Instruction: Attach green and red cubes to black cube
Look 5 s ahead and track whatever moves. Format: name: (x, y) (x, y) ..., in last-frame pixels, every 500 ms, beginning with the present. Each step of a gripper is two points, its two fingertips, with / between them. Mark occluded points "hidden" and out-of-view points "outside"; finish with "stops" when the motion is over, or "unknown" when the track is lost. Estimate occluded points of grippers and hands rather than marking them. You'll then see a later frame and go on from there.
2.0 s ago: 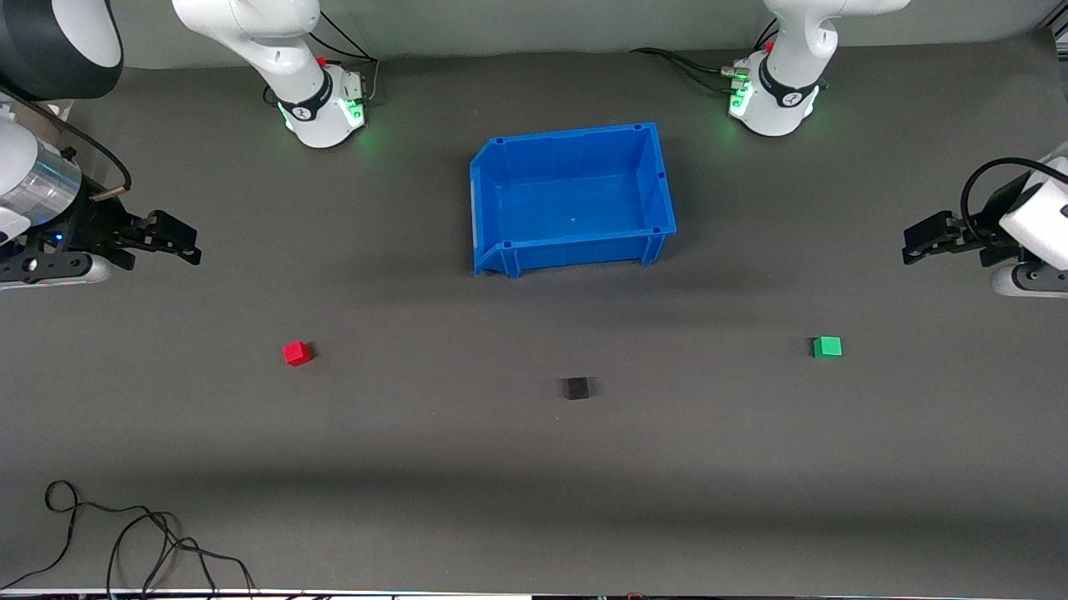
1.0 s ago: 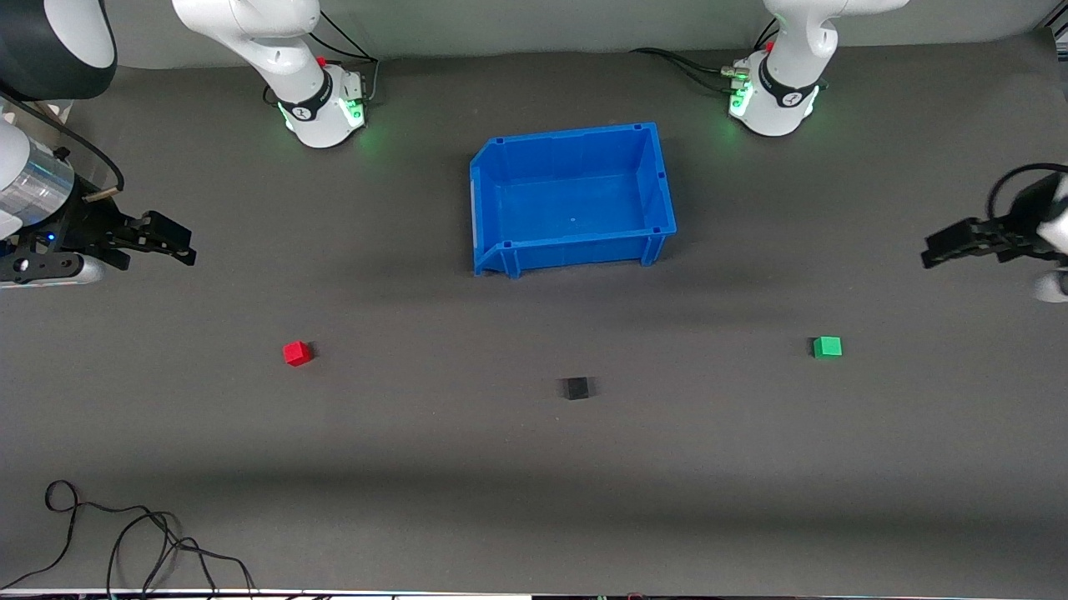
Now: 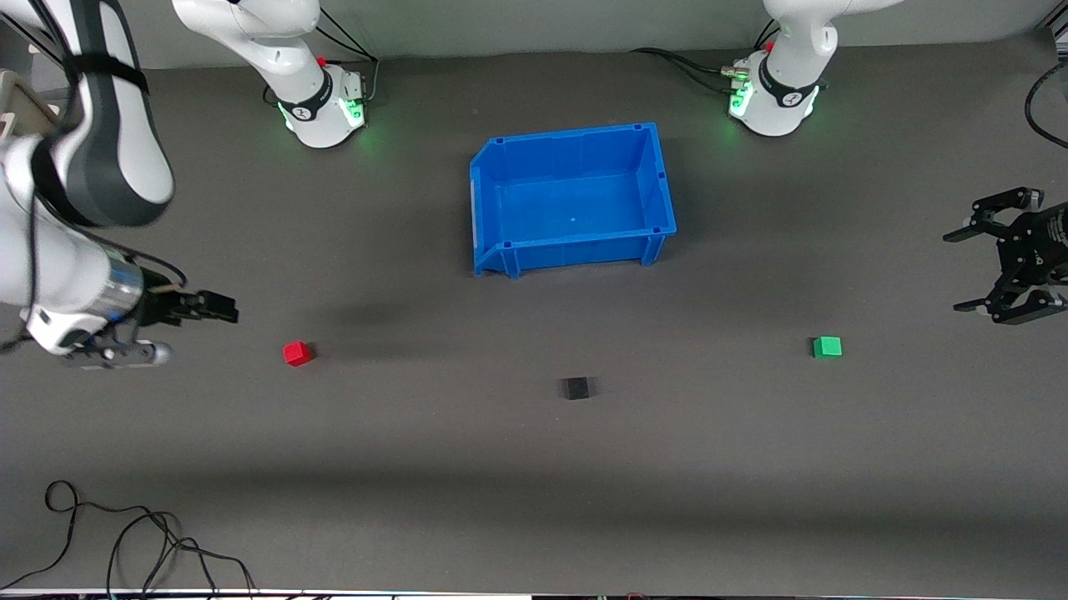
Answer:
red cube: (297, 353) (297, 353) (297, 353) (297, 353) (299, 355) (299, 356) (299, 357) (298, 357) (297, 357) (331, 360) (376, 365)
green cube: (828, 347) (828, 347) (828, 347) (828, 347) (828, 347) (828, 347) (830, 348) (785, 361) (718, 379) (665, 385) (616, 386)
robot's left gripper: (958, 306)/(948, 242) (928, 334)/(911, 276) (872, 347)/(860, 297) (847, 360)/(839, 314) (843, 363)/(835, 320) (836, 363)/(828, 323) (830, 356)/(827, 338) (826, 385)/(821, 365) (728, 396)/(725, 375) (639, 401)/(635, 382) (605, 397)/(602, 379)
robot's right gripper: (184, 321)/(236, 318) (236, 351)/(281, 349) (270, 374)/(313, 365) (281, 377)/(321, 361) (285, 370)/(323, 355) (291, 367)/(315, 358) (290, 366)/(313, 357) (290, 367)/(312, 358) (293, 367)/(309, 360) (302, 370)/(318, 368) (359, 370)/(372, 378)

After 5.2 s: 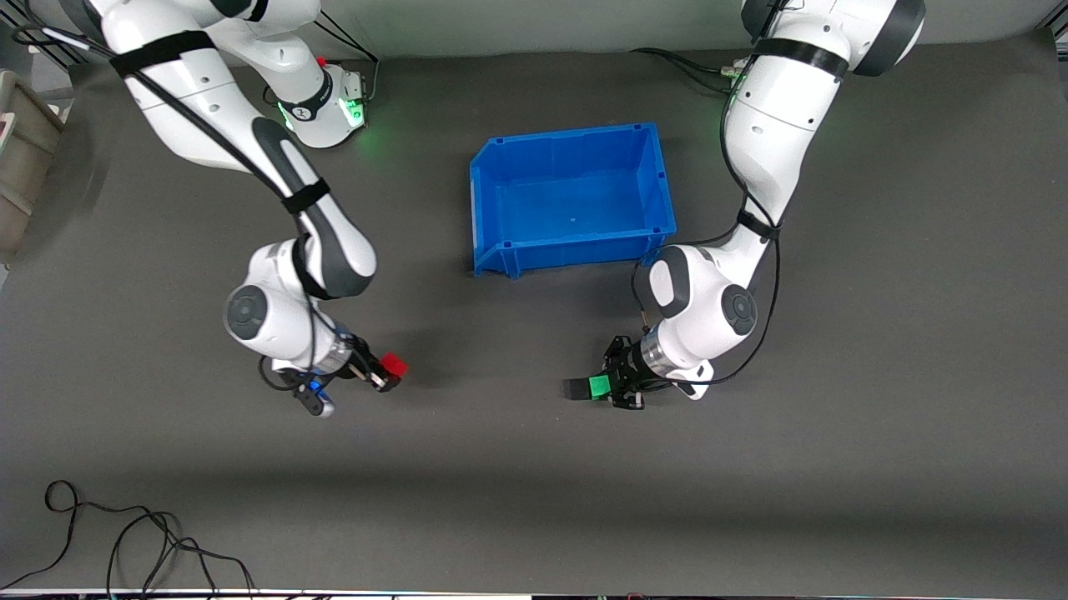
red cube: (392, 367) (439, 378) (474, 382) (514, 370) (527, 375) stops
green cube: (599, 387) (583, 376) (571, 367) stops
black cube: (579, 388) (565, 379) (552, 370) stops
robot's left gripper: (601, 398)/(598, 379) (582, 386)/(581, 368) (571, 378)/(570, 360) (589, 400)/(585, 357) (674, 422)/(673, 374) (796, 402)/(809, 355) (902, 359)/(925, 317) (932, 319)/(977, 292) (927, 291)/(990, 282) (906, 280)/(975, 279) (911, 272)/(982, 273)
robot's right gripper: (384, 370)/(395, 381) (435, 377)/(441, 394) (467, 377)/(471, 395) (508, 364)/(510, 381) (516, 371)/(518, 389) (525, 366)/(527, 384) (527, 363)/(529, 384) (505, 371)/(509, 417) (378, 323)/(400, 376) (172, 256)/(222, 285) (105, 286)/(157, 296)

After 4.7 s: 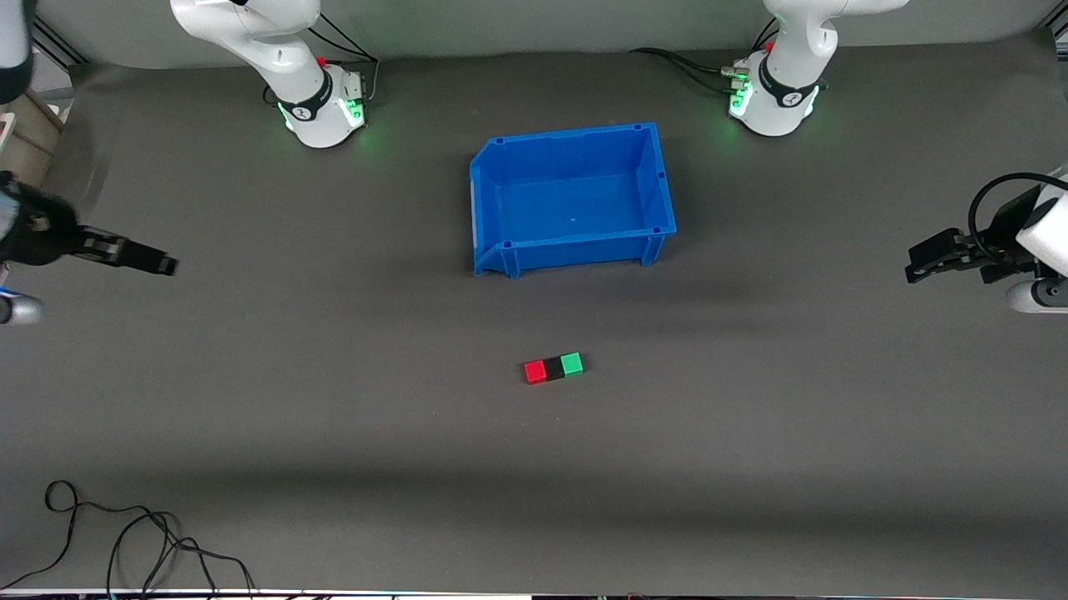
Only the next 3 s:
robot's left gripper: (911, 276)/(981, 277) (901, 268)/(972, 271) (914, 255)/(987, 257) stops
robot's right gripper: (122, 254)/(176, 269) (115, 282)/(170, 288) (117, 276)/(174, 277) (111, 275)/(168, 278) (100, 269)/(157, 270) (132, 271)/(187, 269) (136, 262)/(190, 261)

